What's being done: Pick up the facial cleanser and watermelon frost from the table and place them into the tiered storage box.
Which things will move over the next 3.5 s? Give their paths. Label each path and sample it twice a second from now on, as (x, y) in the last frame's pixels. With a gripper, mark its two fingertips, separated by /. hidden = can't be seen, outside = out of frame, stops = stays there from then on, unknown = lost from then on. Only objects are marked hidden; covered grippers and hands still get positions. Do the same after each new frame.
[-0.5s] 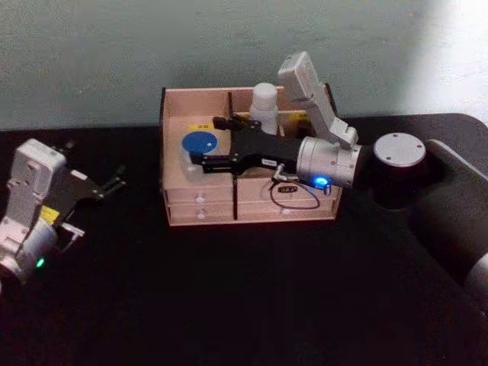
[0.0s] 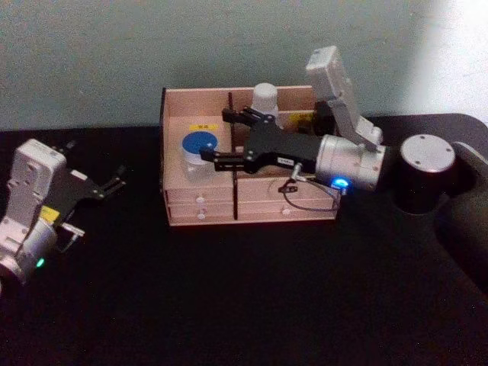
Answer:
robot's right gripper: (203, 149)/(225, 112) (245, 177)/(263, 135) (318, 181)/(344, 145) (385, 151)/(428, 127) (380, 162)/(425, 138) (374, 166)/(417, 142) stops

